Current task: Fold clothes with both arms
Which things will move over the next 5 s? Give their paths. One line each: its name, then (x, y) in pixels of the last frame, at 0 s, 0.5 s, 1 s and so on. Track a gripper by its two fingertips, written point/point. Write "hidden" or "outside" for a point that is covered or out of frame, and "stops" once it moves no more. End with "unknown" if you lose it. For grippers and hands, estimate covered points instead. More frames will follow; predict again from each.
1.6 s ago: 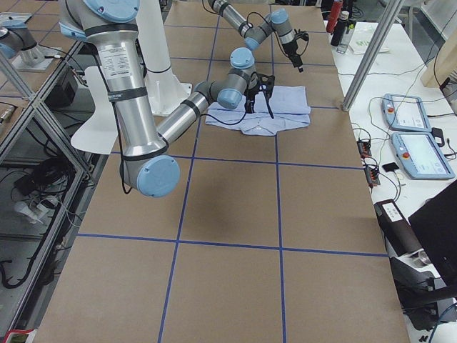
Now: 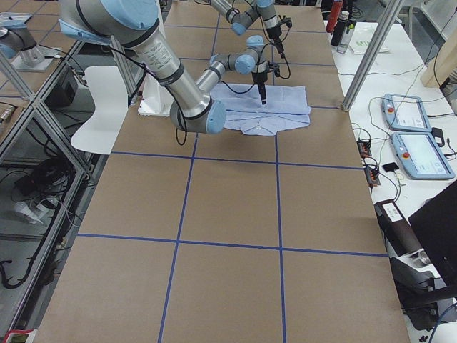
robot's right gripper: (262, 96)/(264, 105) (257, 100)/(259, 108) (255, 107)/(257, 114) (251, 118)/(254, 127) (255, 111)/(258, 120) (246, 104)/(251, 113) (241, 107)/(247, 116) (241, 109)/(247, 117) (242, 112)/(247, 120) (247, 115)/(251, 124) (250, 124)/(254, 132)

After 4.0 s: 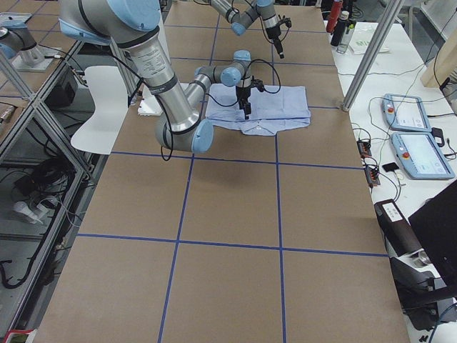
robot's left gripper: (280, 55)/(282, 59) (280, 55)/(282, 59) (280, 55)/(283, 59) (280, 55)/(283, 59) (280, 55)/(282, 59) (266, 60)/(269, 63) (232, 69)/(236, 73) (218, 76)/(223, 81) (212, 80)/(217, 85) (208, 83)/(213, 88) (209, 85)/(213, 89)
robot's right gripper: (242, 111)/(247, 120) (246, 115)/(251, 123) (250, 123)/(255, 131) (243, 131)/(247, 140) (241, 117)/(245, 127) (234, 102)/(237, 114) (229, 98)/(230, 111) (223, 99)/(224, 112) stops

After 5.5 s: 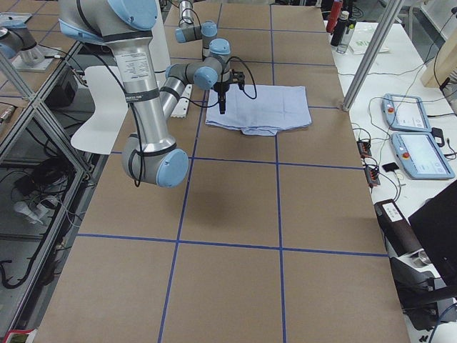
robot's left gripper: (210, 86)/(213, 90) (210, 87)/(214, 90) (212, 88)/(213, 90) (215, 87)/(215, 87) (217, 85)/(217, 85) (218, 84)/(218, 84) stops
robot's right gripper: (222, 101)/(223, 114) (222, 101)/(223, 114) (222, 101)/(223, 114) (222, 99)/(222, 113) (219, 98)/(217, 112) (217, 103)/(209, 115) (216, 109)/(207, 120) (214, 112)/(205, 122) stops

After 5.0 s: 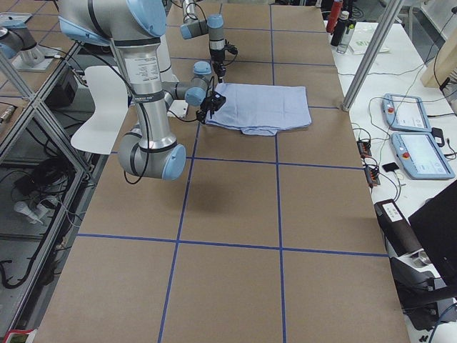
light blue shirt: (258, 108) (258, 108) (258, 108) (258, 108) (258, 108) (258, 108) (258, 108) (252, 106) (246, 104) (238, 101) (224, 98)
robot's left gripper: (221, 83)/(221, 83) (221, 83)/(221, 83) (221, 83)/(221, 83) (221, 83)/(221, 83) (221, 83)/(222, 83) (222, 83)/(222, 83) (222, 83)/(222, 83) (222, 81)/(222, 81) (215, 74)/(215, 74) (201, 63)/(201, 63) (189, 53)/(189, 53)
robot's right gripper: (212, 115)/(204, 124) (213, 114)/(206, 122) (214, 112)/(207, 120) (215, 112)/(207, 121) (215, 112)/(207, 121) (214, 114)/(209, 120) (214, 115)/(213, 116) (213, 109)/(213, 109) (205, 101)/(205, 101) (197, 95)/(196, 96) (187, 86)/(187, 86)

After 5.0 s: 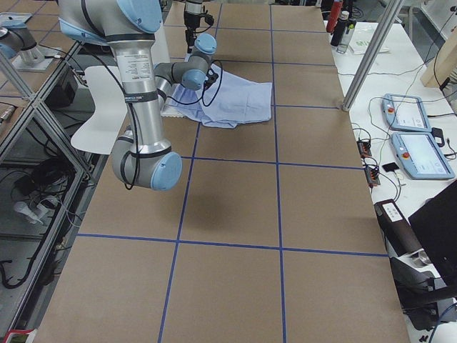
light blue shirt: (224, 98) (224, 99) (224, 100) (228, 100) (234, 101) (239, 101) (243, 102) (246, 103) (249, 103) stops
robot's left gripper: (190, 54)/(190, 54) (187, 50)/(187, 50) (207, 55)/(207, 55) (230, 64)/(230, 65) (249, 71)/(249, 71) (258, 73)/(258, 73) (266, 77)/(266, 77) (271, 83)/(271, 83) (274, 84)/(274, 84) (275, 79)/(281, 81) (276, 75)/(283, 78)
robot's right gripper: (188, 87)/(187, 87) (187, 84)/(187, 85) (201, 87)/(201, 88) (215, 95)/(215, 96) (234, 100)/(234, 100) (249, 101)/(249, 101) (258, 103)/(257, 103) (261, 108)/(261, 108) (264, 109)/(262, 111) (271, 98)/(264, 109) (268, 93)/(265, 106)

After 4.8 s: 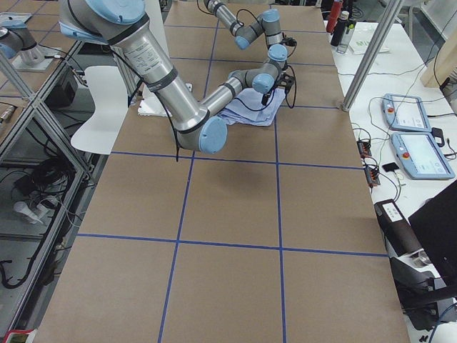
robot's left gripper: (277, 75)/(284, 78) (276, 74)/(283, 77) (277, 71)/(284, 73) (278, 70)/(284, 73) (278, 70)/(285, 72) (279, 69)/(285, 72) (279, 68)/(286, 71) (279, 68)/(286, 70) (279, 68)/(286, 70) (278, 64)/(284, 67) (274, 45)/(277, 48)
robot's right gripper: (270, 92)/(265, 105) (265, 94)/(267, 108) (261, 100)/(267, 112) (258, 104)/(264, 114) (256, 110)/(258, 113) (257, 111)/(257, 112) (263, 108)/(263, 108) (268, 114)/(268, 114) (268, 112)/(271, 119) (273, 105)/(279, 118) (278, 107)/(282, 121)

